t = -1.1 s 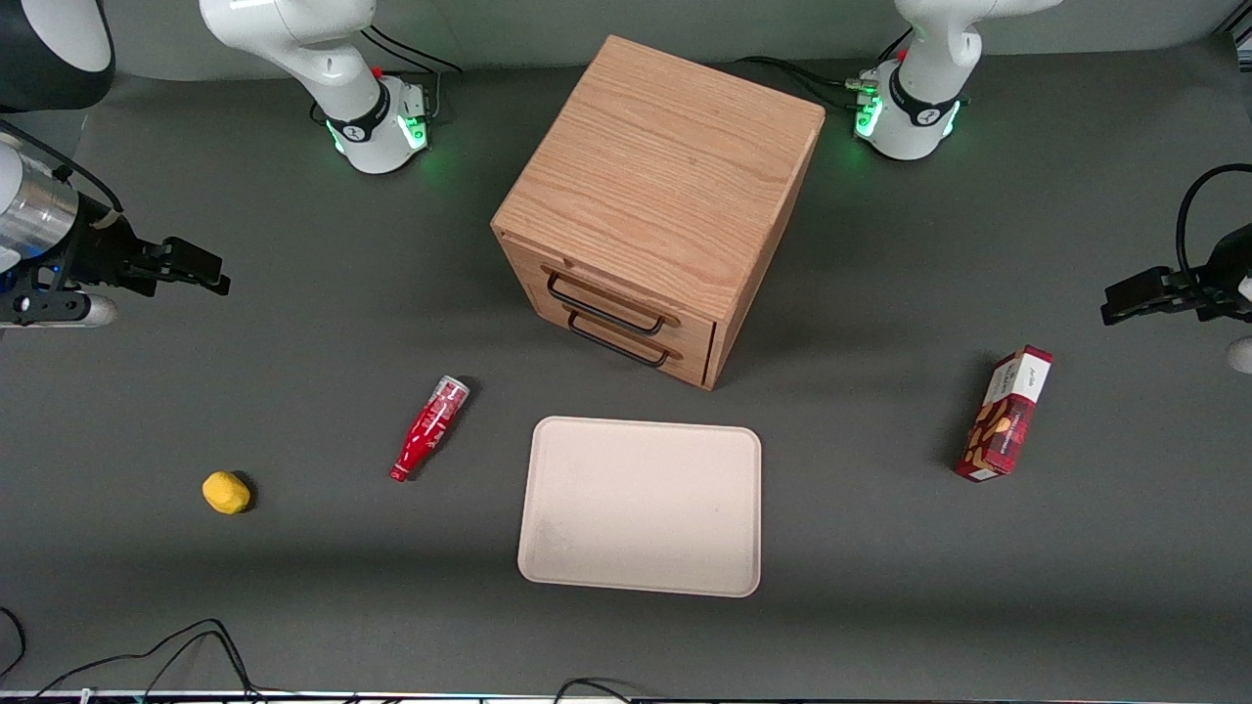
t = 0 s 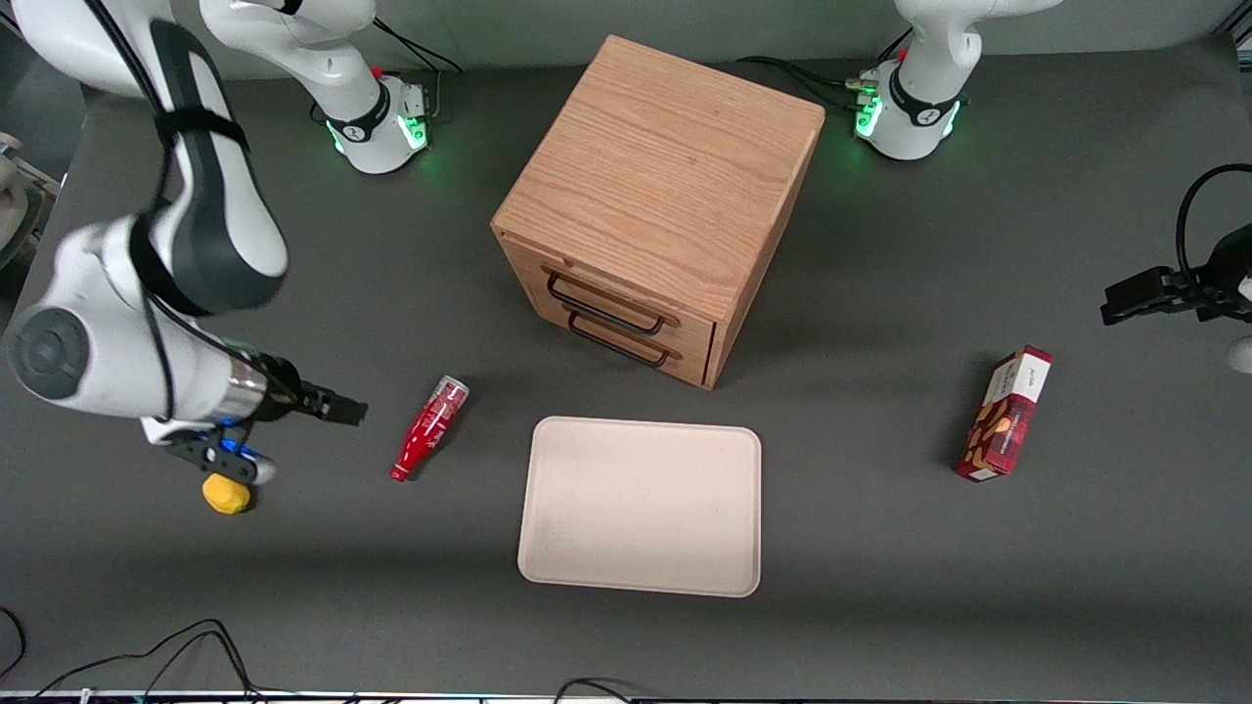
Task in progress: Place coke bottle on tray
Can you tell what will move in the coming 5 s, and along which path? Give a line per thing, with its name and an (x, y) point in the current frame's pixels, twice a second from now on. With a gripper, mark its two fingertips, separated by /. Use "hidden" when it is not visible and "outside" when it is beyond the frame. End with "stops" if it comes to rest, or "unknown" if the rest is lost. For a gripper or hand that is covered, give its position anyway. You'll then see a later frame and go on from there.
red coke bottle: (430, 424) (430, 424) (430, 424) (432, 425) (439, 428) (438, 427) (377, 403) (291, 370) (359, 444) (466, 480) (504, 490)
gripper: (310, 391)/(363, 413) (386, 422)/(422, 458) (402, 417)/(436, 453) (412, 420)/(443, 455) (423, 427)/(443, 449) (423, 426)/(444, 448) (355, 406)/(382, 428) (261, 365)/(294, 390) (336, 448)/(370, 468) (445, 488)/(482, 495) (507, 491)/(541, 493)

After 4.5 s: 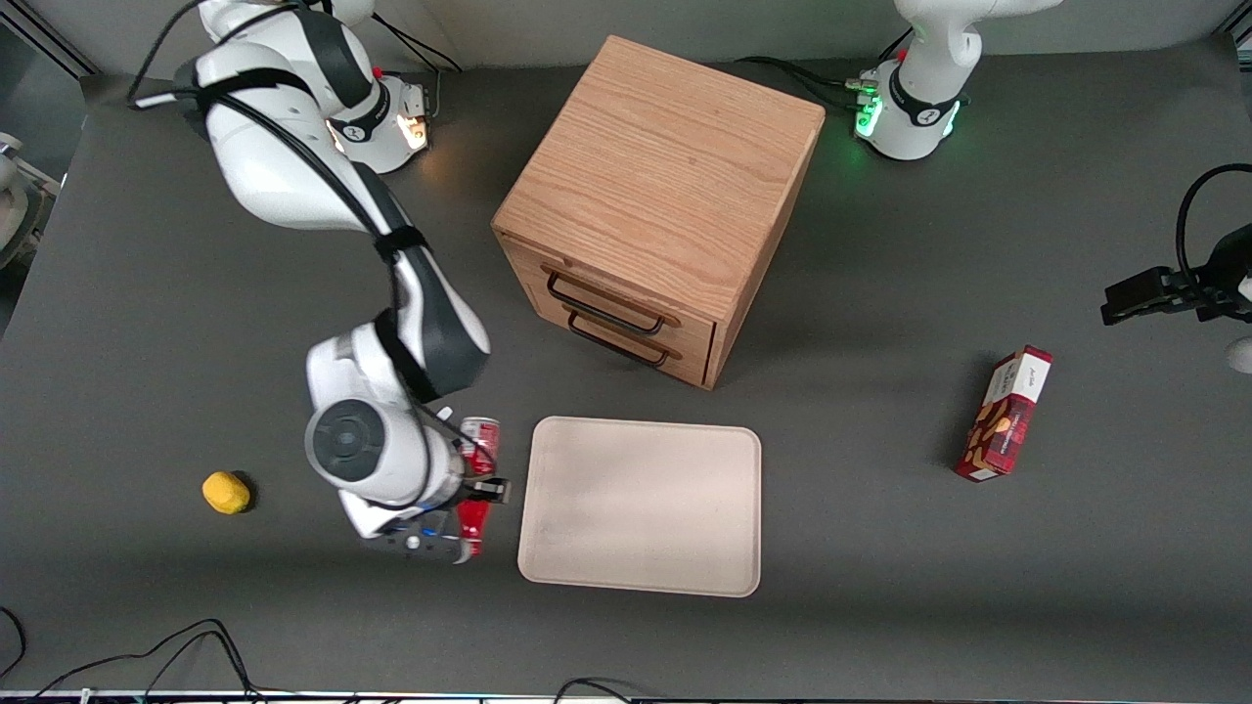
red coke bottle: (475, 483) (507, 491) (529, 497) (533, 499) (541, 499) (553, 501) (554, 501) (560, 503) (572, 504) (585, 505) (592, 506)
gripper: (455, 489)/(492, 496) (507, 492)/(542, 494) (512, 506)/(546, 510) (516, 507)/(548, 511) (517, 507)/(551, 511) (506, 504)/(559, 512) (506, 504)/(559, 512) (504, 502)/(557, 509) (464, 487)/(522, 498) (335, 435)/(397, 448) (194, 302)/(261, 308)

